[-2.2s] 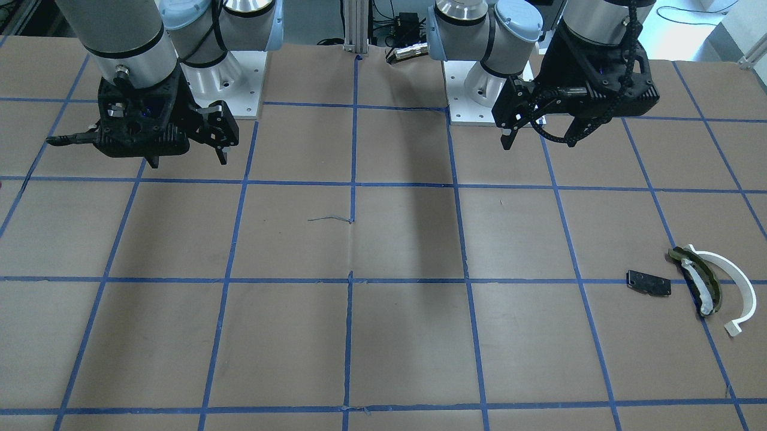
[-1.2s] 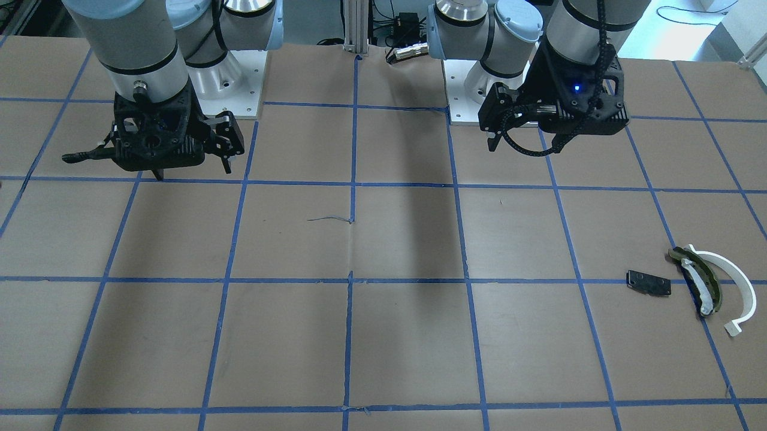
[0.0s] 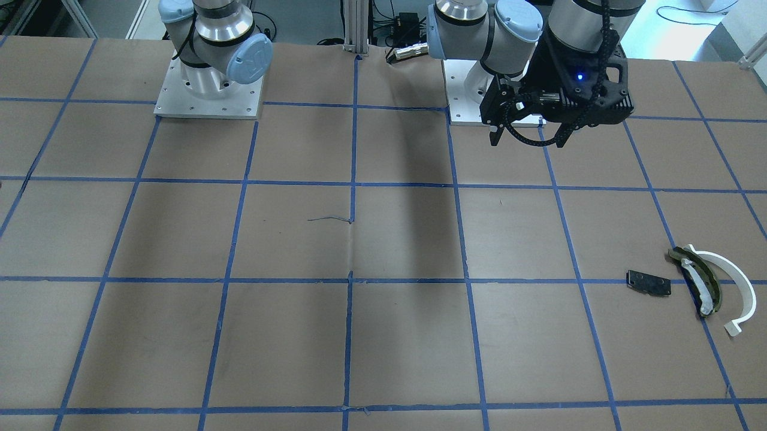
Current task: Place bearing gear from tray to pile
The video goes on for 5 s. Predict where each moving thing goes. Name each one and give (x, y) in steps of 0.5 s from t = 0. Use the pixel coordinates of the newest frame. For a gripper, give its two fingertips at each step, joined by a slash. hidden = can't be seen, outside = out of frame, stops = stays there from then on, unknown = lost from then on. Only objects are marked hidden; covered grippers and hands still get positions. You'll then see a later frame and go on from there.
robot's right gripper: outside outside outside outside outside outside outside outside (13, 250)/outside (183, 272)/(171, 275) (321, 254)/(311, 255)

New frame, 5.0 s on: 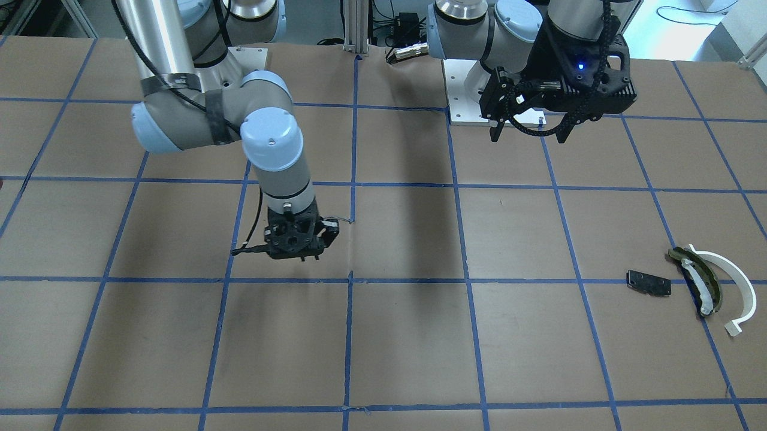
robot's left gripper: (556, 141)/(496, 139) (561, 144)/(500, 141) (554, 147)/(494, 143) (512, 181)/(458, 174) (422, 224)/(373, 220) (378, 235)/(333, 236) (374, 240)/(333, 242) (369, 248)/(330, 250) (362, 247)/(331, 248) (353, 247)/(339, 247) (355, 249)/(345, 250)
robot's right gripper: (311, 256)/(300, 258) (350, 253)/(338, 253) (255, 255)/(210, 255) (47, 218)/outside outside outside outside outside outside outside (7, 195)/outside

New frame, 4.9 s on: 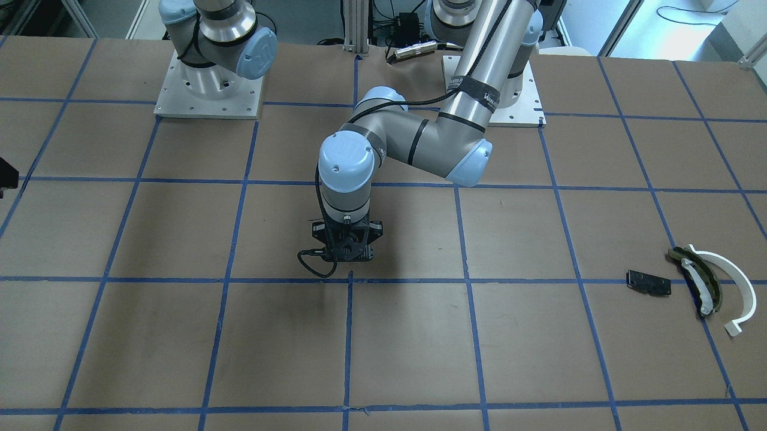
robot's left gripper: (353, 249)/(343, 249) (433, 257)/(422, 257) (565, 241)/(554, 241) (614, 224)/(605, 223) (624, 229)/(614, 229) (643, 236)/(611, 238) (559, 248)/(518, 253) (455, 258)/(412, 268) (389, 274)/(346, 287) (371, 280)/(329, 293) (374, 270)/(338, 281)
robot's right gripper: (1, 196)/outside (71, 204)/(53, 205) (218, 235)/(201, 235) (334, 262)/(320, 261) (357, 274)/(339, 273) (303, 260)/(252, 252) (258, 168)/(198, 161) (203, 140)/(138, 140) (213, 152)/(153, 152) (210, 152)/(149, 151) (212, 160)/(152, 160)

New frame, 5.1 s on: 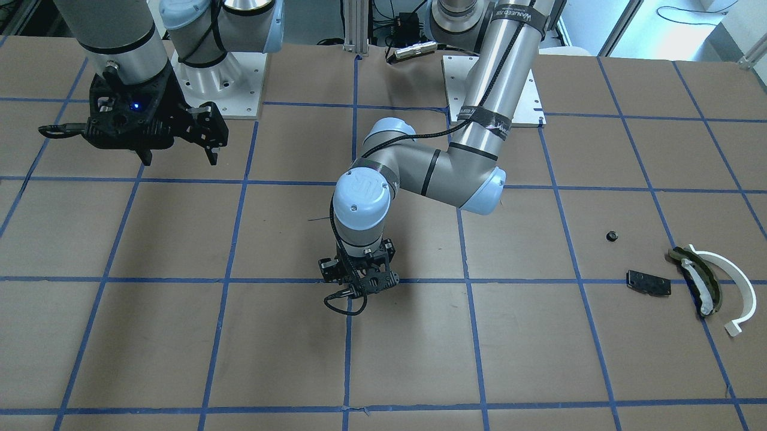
robot's left gripper: (372, 271)/(340, 281) (369, 273)/(345, 281) (366, 273)/(349, 278) (366, 272)/(356, 275) (464, 254)/(453, 255) (584, 234)/(572, 234) (617, 223)/(607, 222) (606, 232)/(596, 231) (605, 240)/(595, 239) (607, 241)/(593, 240) (618, 232)/(582, 236)
robot's right gripper: (212, 161)/(152, 161) (209, 157)/(149, 157) (208, 158)/(147, 157) (204, 157)/(142, 153) (201, 158)/(140, 149) (202, 157)/(141, 149) (203, 158)/(143, 150) (203, 158)/(143, 150) (204, 158)/(143, 150) (204, 158)/(143, 150) (205, 165)/(145, 157)

